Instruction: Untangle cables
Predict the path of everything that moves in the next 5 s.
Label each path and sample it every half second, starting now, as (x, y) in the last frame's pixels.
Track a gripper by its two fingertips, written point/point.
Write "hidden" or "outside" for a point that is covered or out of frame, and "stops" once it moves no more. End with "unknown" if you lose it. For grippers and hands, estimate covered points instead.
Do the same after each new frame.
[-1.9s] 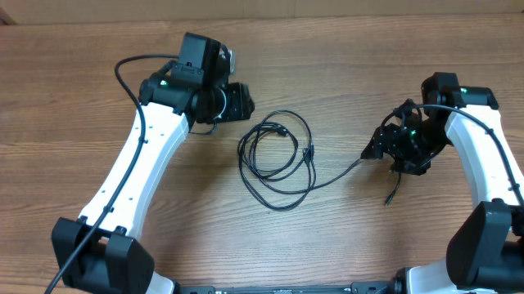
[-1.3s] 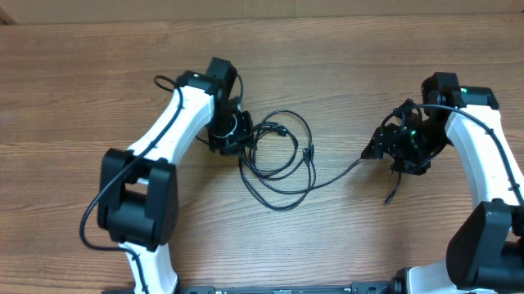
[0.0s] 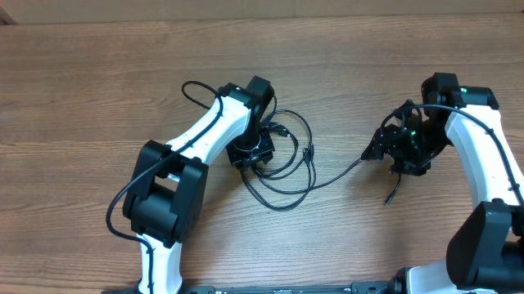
black cable with silver plug: (300, 165) (300, 165) (300, 165) (300, 165) (302, 163) (305, 161) (298, 155) (272, 147) (254, 168) (255, 174) (255, 174)
long black USB cable: (277, 166) (277, 166) (277, 166) (278, 166) (281, 164) (283, 162) (277, 155) (255, 151) (250, 167) stops
robot's left gripper: (249, 169)/(264, 164) (247, 167)/(259, 163) (246, 166)/(255, 163) (250, 165)/(250, 165) (255, 159)/(255, 159) (271, 138)/(271, 138) (257, 97)/(257, 97) (168, 63)/(168, 63) (146, 97)/(172, 82) (219, 128)/(240, 126) (209, 164)/(229, 165)
robot's right gripper: (365, 159)/(389, 169) (365, 160)/(389, 169) (365, 160)/(389, 169) (365, 160)/(389, 169) (365, 160)/(389, 170) (348, 164)/(372, 170) (346, 165)/(371, 170) (346, 166)/(371, 171) (346, 166)/(371, 171) (346, 167)/(372, 172) (362, 172)/(394, 181)

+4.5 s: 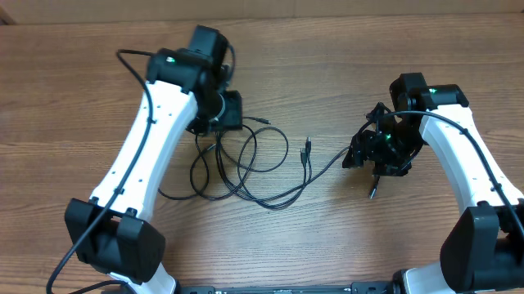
black cable with silver plug: (255, 174) (255, 174) (255, 174) (254, 171) (246, 150) (239, 128) (231, 106) (164, 91) (143, 128) (116, 156) (130, 175)
long black USB cable: (250, 170) (250, 170) (250, 170) (250, 170) (257, 165) (264, 160) (271, 155) (262, 149) stops
short black cable: (270, 165) (270, 165) (270, 165) (270, 165) (266, 155) (261, 146) (257, 136) (249, 131) stops
robot's left gripper: (219, 128)/(240, 126) (209, 164)/(229, 165) (206, 175)/(229, 176) (225, 151)/(262, 155) (241, 155)/(264, 158) (267, 119)/(268, 119) outside outside outside outside (7, 119)/(25, 94)
robot's right gripper: (346, 167)/(372, 172) (362, 172)/(394, 181) (383, 172)/(415, 185) stops

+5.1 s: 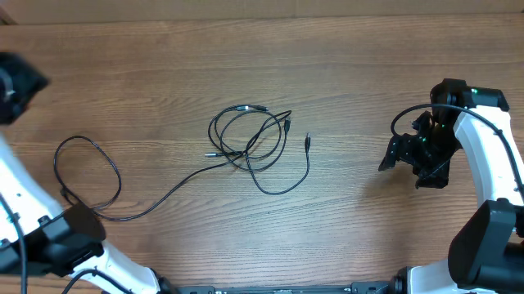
black cable with silver plug: (135, 178) (135, 178) (135, 178) (135, 178) (135, 178) (135, 177) (151, 159) (123, 165) (112, 169) (111, 171) (106, 171)
long black USB cable: (262, 149) (262, 149) (262, 149) (262, 149) (262, 149) (262, 149) (264, 139) (258, 137) stops
short black cable: (249, 132) (249, 132) (249, 132) (249, 132) (249, 132) (249, 132) (248, 113) stops
robot's left gripper: (34, 103)/(53, 81) (157, 83)/(184, 81) (197, 156)/(217, 158) (173, 154)/(208, 157) (202, 144)/(232, 150) (227, 168)/(230, 168) (193, 88)/(193, 88) (87, 82)/(87, 82) outside/(1, 106) (74, 134)/(100, 111) (158, 153)/(167, 149)

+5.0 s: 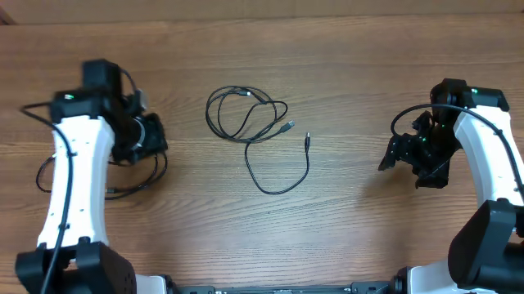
black cable with silver plug: (106, 171) (106, 171) (106, 171) (106, 171) (93, 170) (80, 169) (74, 169) stops
robot's left gripper: (158, 153)/(167, 149) (167, 172)/(167, 172) (148, 177)/(148, 177) (183, 162)/(183, 162) (178, 171)/(178, 171) (144, 176)/(144, 176) (114, 170)/(114, 170) (128, 176)/(128, 176) (130, 174)/(132, 173) (119, 163)/(120, 163) (115, 141)/(122, 137)

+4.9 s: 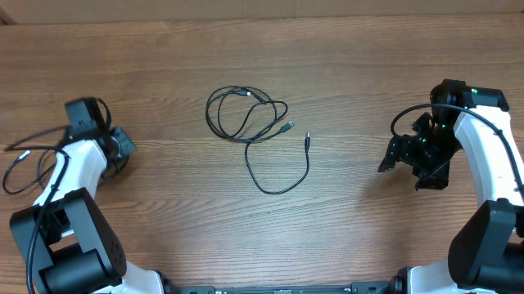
long black USB cable: (258, 137) (258, 137) (260, 137) (265, 135) (264, 69) (200, 79) (147, 99) (39, 125) (23, 151) (59, 153) (79, 154)
robot's left gripper: (117, 152)/(119, 151) (160, 84)/(191, 82) (238, 98)/(266, 111) (261, 110)/(261, 110) outside outside (82, 37)/(82, 37) outside outside outside/(8, 85) (73, 70)/(108, 47)

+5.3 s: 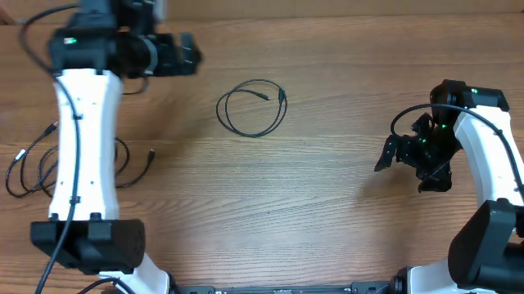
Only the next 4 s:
short black cable: (252, 108) (252, 108) (252, 108) (252, 108) (252, 108) (252, 108) (252, 108) (252, 111) (249, 128)
robot's left gripper: (164, 65)/(205, 61) (196, 132)/(239, 131) (189, 167)/(239, 174) (221, 118)/(264, 124) (253, 101)/(262, 102) (258, 119)/(259, 119) (255, 125)/(255, 125) (252, 133)/(252, 133) (238, 159)/(238, 159)

